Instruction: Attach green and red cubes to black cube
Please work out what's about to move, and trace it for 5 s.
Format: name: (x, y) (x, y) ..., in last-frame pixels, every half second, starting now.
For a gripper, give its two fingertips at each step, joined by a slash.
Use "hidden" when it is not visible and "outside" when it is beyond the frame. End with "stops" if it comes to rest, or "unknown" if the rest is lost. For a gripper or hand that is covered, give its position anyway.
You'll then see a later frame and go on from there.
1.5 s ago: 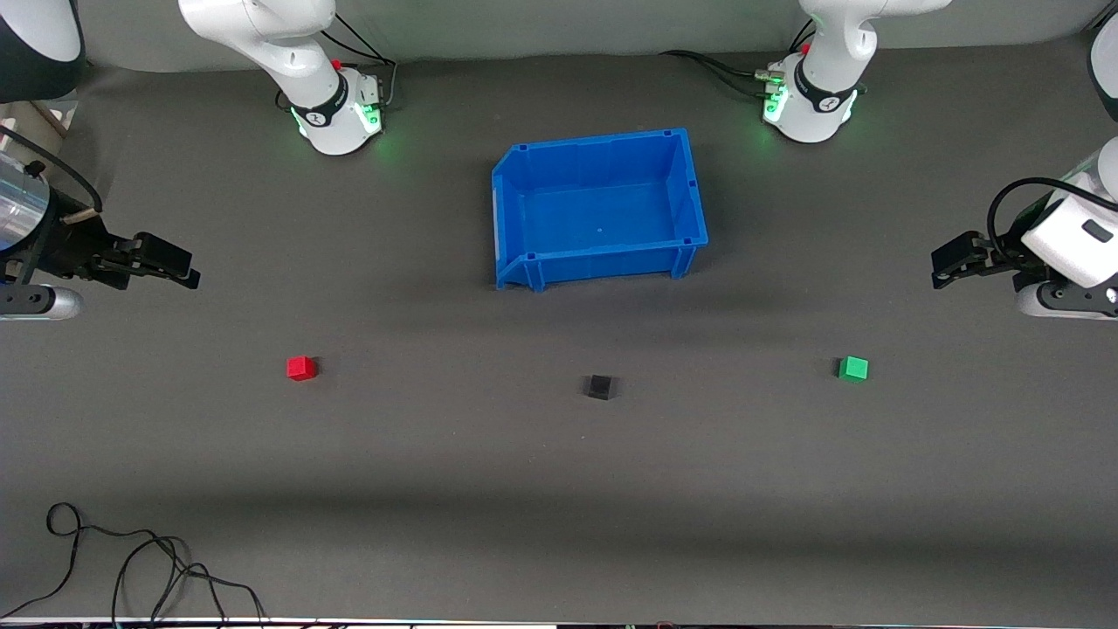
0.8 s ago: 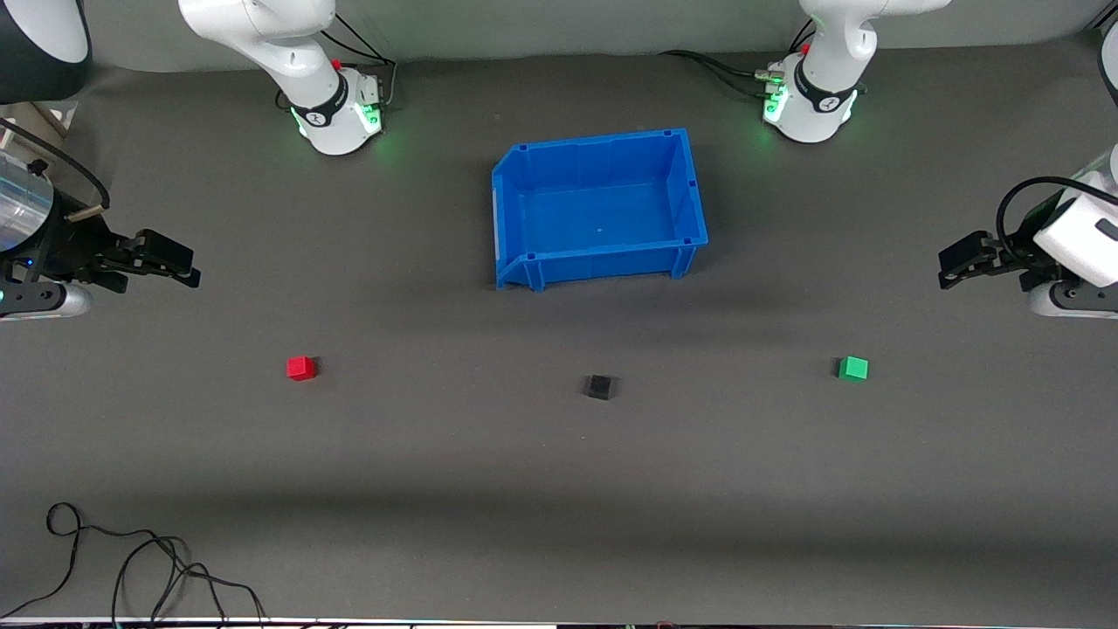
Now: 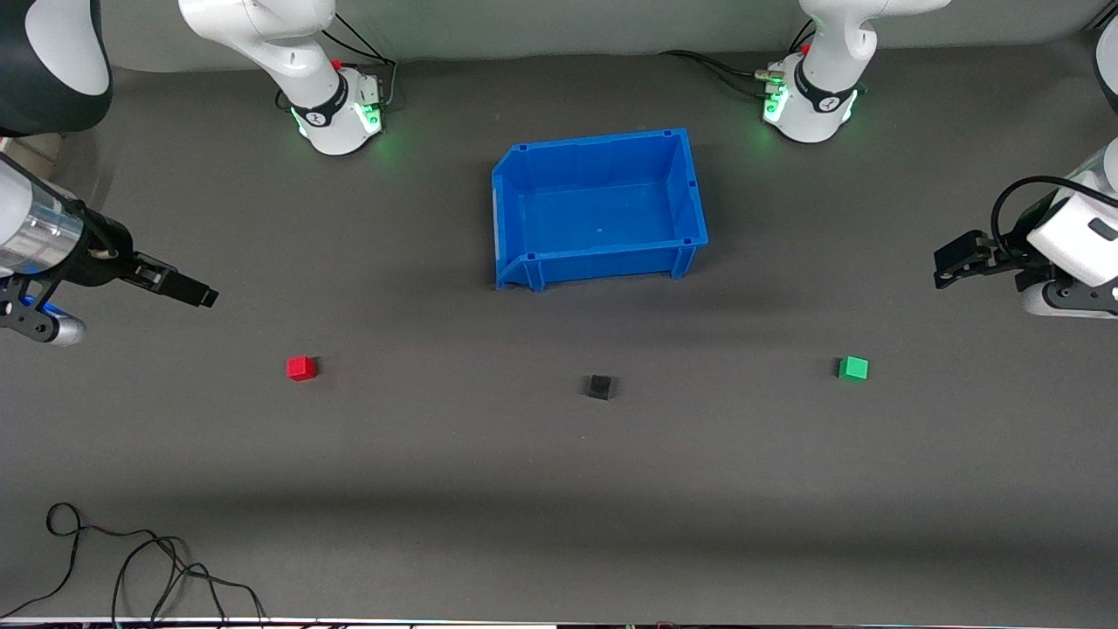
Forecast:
red cube: (300, 369) (300, 369) (300, 369) (300, 369) (300, 369) (300, 369) (300, 369) (320, 371) (344, 373) (367, 376) (429, 375)
robot's left gripper: (940, 282)/(1014, 285) (939, 285)/(1010, 280) (936, 304)/(979, 262) (947, 321)/(955, 259) (945, 332)/(938, 274) (907, 347)/(895, 298) (874, 361)/(871, 317) (867, 381)/(865, 338) (856, 397)/(853, 354) (854, 391)/(853, 373) (853, 403)/(851, 385)
robot's right gripper: (162, 275)/(213, 300) (169, 288)/(209, 325) (207, 295)/(222, 348) (240, 326)/(238, 380) (279, 343)/(279, 387) (296, 345)/(299, 385) (291, 349)/(296, 383) (291, 364)/(294, 382) (324, 368)/(327, 388) (359, 369)/(362, 390) (422, 368)/(424, 389)

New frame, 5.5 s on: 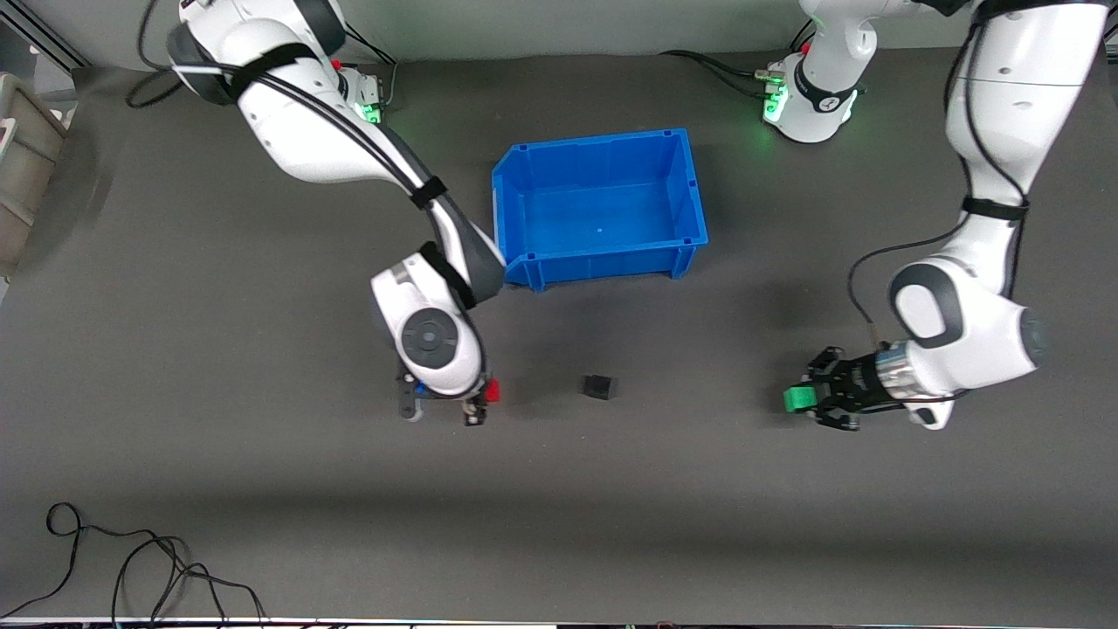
red cube: (489, 391) (543, 392) (565, 382) (579, 380) (576, 385) stops
green cube: (800, 398) (710, 388) (647, 388) (627, 387) (619, 387) (615, 399) stops
robot's left gripper: (795, 410)/(792, 391) (705, 397)/(705, 378) (641, 402)/(640, 384) (622, 398)/(621, 381) (616, 399)/(615, 381) (615, 415)/(613, 397) (609, 418)/(606, 393) (653, 438)/(649, 390) (767, 412)/(781, 364) (890, 345)/(926, 307) (932, 299)/(990, 286)
robot's right gripper: (484, 383)/(485, 403) (538, 383)/(537, 402) (562, 368)/(560, 386) (574, 374)/(571, 392) (572, 378)/(570, 397) (570, 382)/(568, 400) (569, 373)/(563, 409) (564, 379)/(557, 423) (509, 379)/(508, 430) (408, 357)/(422, 411) (319, 324)/(354, 367)

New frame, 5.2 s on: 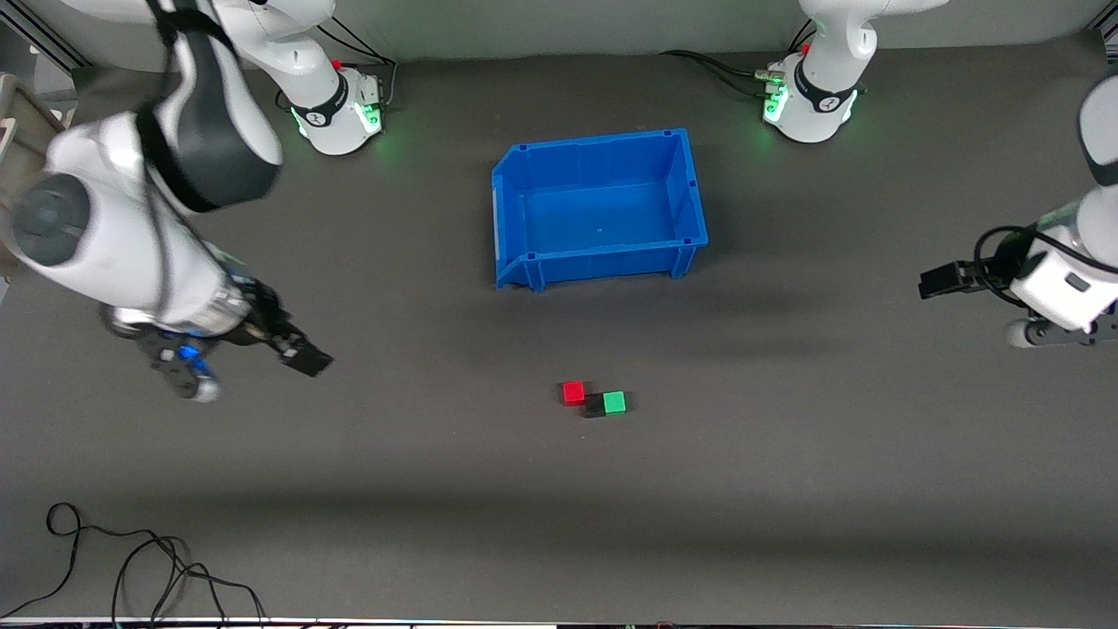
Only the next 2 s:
robot's right gripper: (286, 322)/(324, 362) (178, 291)/(222, 320) (146, 257)/(199, 275) (151, 249)/(213, 255) (145, 252)/(207, 253)

